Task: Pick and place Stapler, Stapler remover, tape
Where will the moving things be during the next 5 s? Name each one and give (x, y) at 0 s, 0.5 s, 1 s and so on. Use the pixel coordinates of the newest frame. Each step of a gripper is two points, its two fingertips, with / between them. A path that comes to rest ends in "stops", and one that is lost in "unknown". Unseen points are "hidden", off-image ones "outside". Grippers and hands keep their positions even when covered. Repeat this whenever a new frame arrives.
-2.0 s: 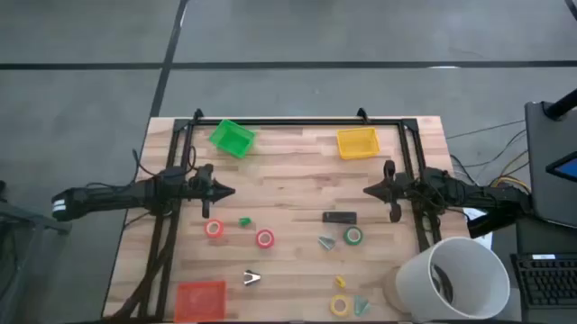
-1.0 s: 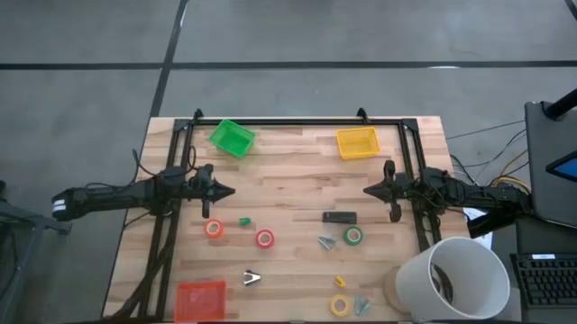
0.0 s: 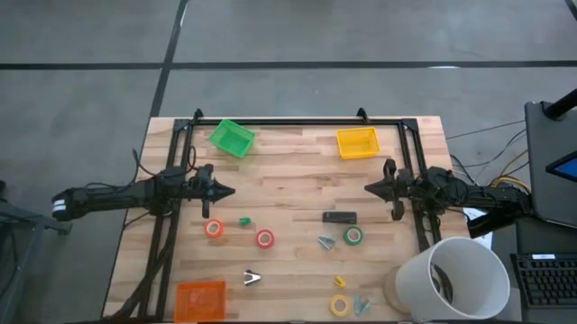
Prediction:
green tape roll: (353, 236) (353, 236) (353, 236) (353, 236) hidden hidden (341, 225) (346, 191) (359, 145) hidden hidden
robot's right gripper: (365, 188)/(365, 188) (363, 201)/(363, 201) (356, 225)/(356, 220) (353, 234)/(357, 228) (355, 232)/(359, 226) (358, 233)/(359, 231) (351, 232)/(351, 231) (350, 184)/(350, 183) (366, 144)/(367, 143) (369, 137)/(370, 137) (371, 137)/(372, 136)

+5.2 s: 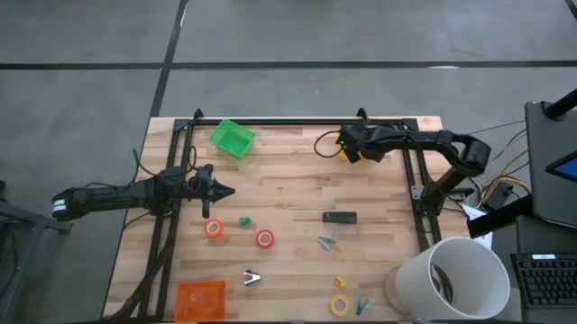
robot's right gripper: (369, 138)/(370, 138) (367, 140)/(368, 139) (365, 141)/(366, 140) (363, 143)/(369, 137) (350, 154)/(357, 147) (338, 186)/(342, 178) (338, 204)/(341, 197) (339, 216)/(342, 207) (337, 235)/(338, 226) (333, 264)/(333, 255) (325, 280)/(321, 273)

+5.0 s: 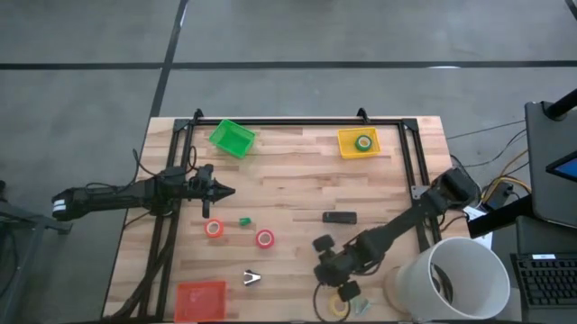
yellow tape roll: (340, 305) (340, 305) hidden hidden hidden hidden hidden hidden hidden (307, 207) hidden
robot's right gripper: (325, 280)/(321, 273) (321, 294)/(313, 287) (328, 301)/(315, 291) (336, 300)/(322, 292) (337, 308)/(323, 300) (335, 305)/(325, 299) (327, 298)/(326, 297) (314, 286)/(313, 284) (305, 244)/(304, 242) (312, 188)/(313, 187) (339, 144)/(340, 143)

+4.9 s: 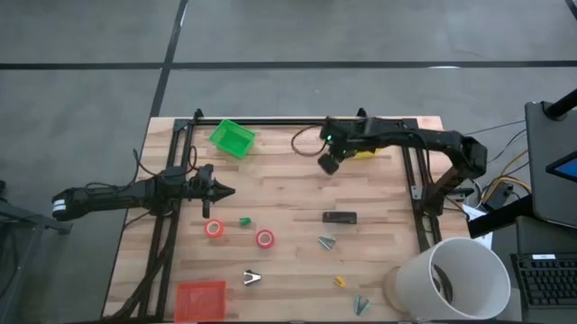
robot's right gripper: (334, 152)/(335, 151) (355, 135)/(357, 135) (364, 144)/(365, 144) (371, 139)/(373, 139) (372, 136)/(373, 136) (371, 136)/(375, 136) (365, 136)/(373, 135) (363, 139)/(367, 138) (362, 140)/(364, 139) (350, 146)/(353, 144) (336, 176)/(338, 174)

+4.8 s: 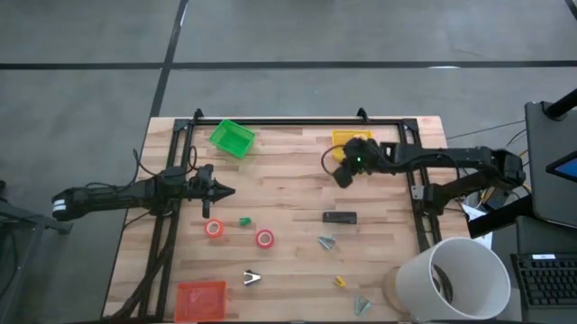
robot's right gripper: (340, 164)/(342, 162) (331, 192)/(333, 190) (318, 206)/(319, 204) (305, 217)/(306, 215) (314, 232)/(314, 229) (320, 245)/(321, 241) (327, 249)/(328, 243) (345, 264)/(346, 259) (359, 284)/(361, 280) (357, 296)/(355, 292) (343, 300)/(340, 295)

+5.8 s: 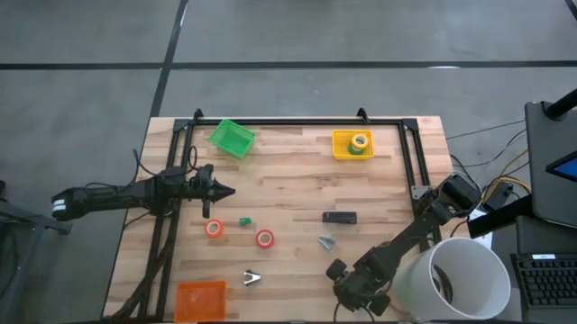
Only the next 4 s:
robot's left gripper: (235, 193)/(235, 194) (235, 193)/(235, 194) (235, 193)/(235, 194) (235, 193)/(235, 194) (235, 193)/(235, 194) (235, 193)/(235, 194) (233, 171)/(234, 171) (238, 190)/(237, 191) (245, 205)/(244, 212)
robot's right gripper: (355, 302)/(347, 295) (360, 304)/(353, 299) (359, 302)/(354, 298) (357, 300)/(357, 300) (344, 288)/(344, 288) (323, 280)/(323, 279) (305, 240)/(305, 240) (300, 219)/(300, 219) (281, 214)/(281, 214)

